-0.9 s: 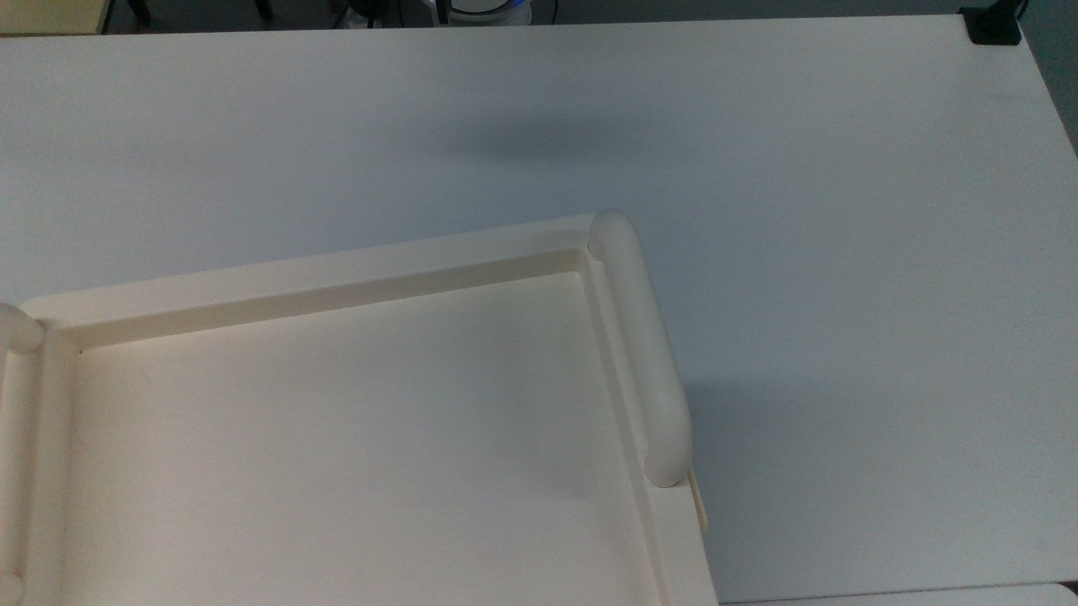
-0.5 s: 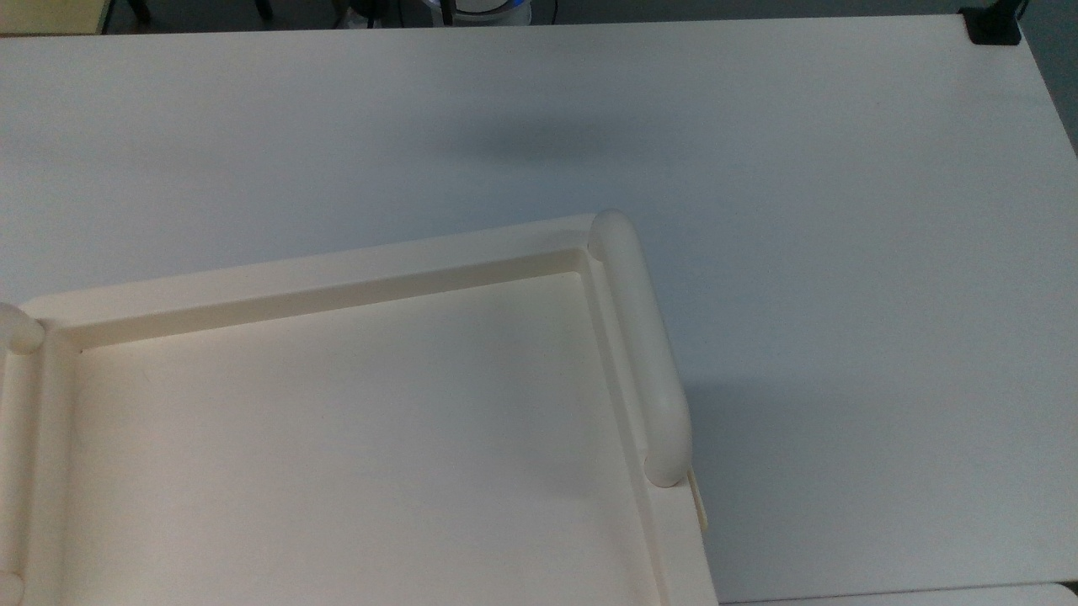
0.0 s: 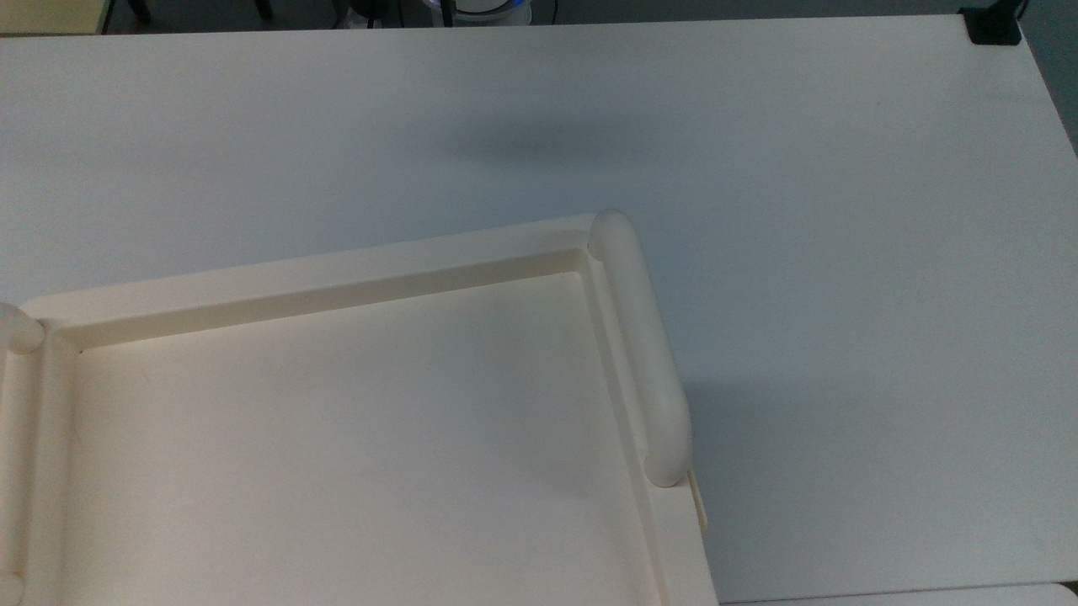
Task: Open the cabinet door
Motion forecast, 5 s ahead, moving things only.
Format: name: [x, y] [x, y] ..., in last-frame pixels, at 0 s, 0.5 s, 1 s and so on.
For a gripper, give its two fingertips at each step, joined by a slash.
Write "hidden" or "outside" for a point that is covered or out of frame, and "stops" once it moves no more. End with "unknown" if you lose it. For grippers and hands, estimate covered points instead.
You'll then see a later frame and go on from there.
gripper: [357, 18]/[452, 25] [357, 19]/[453, 25] [355, 36]/[454, 30] [382, 50]/[472, 41] [447, 158]/[513, 150] [481, 216]/[530, 209] [498, 272]/[547, 265] [498, 295]/[549, 288] [515, 295]/[535, 292] [514, 293]/[533, 291] [492, 234]/[510, 231]

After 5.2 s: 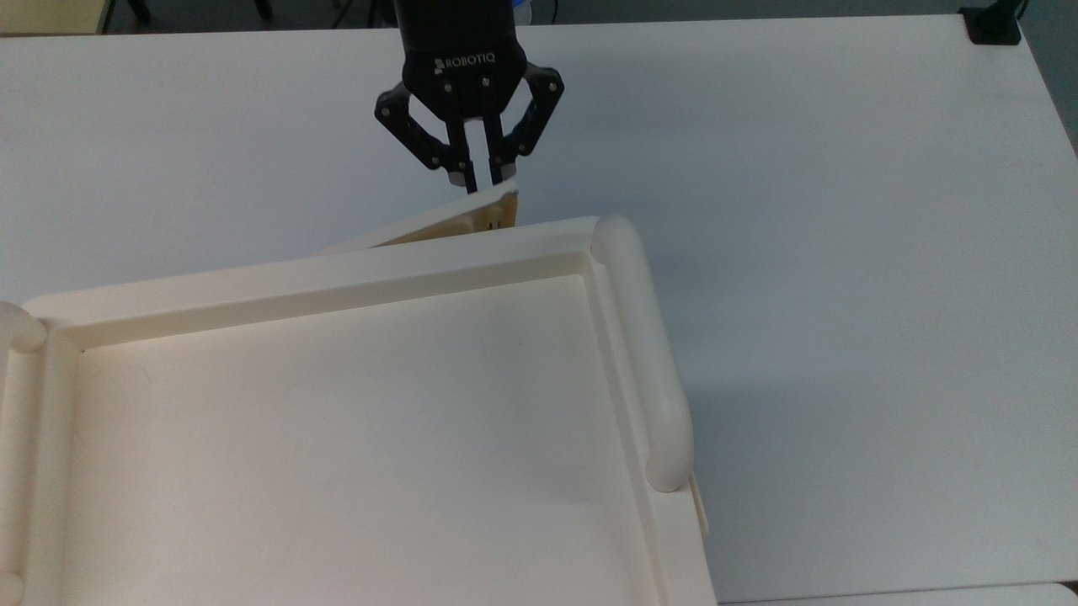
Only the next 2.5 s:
cream cabinet door: [344, 286] [305, 238] [259, 213] [221, 204] [193, 202] [184, 202]
gripper: [482, 214]/[499, 212] [370, 153]/[421, 148] [212, 84]/[308, 74] [108, 20]/[203, 20] outside outside

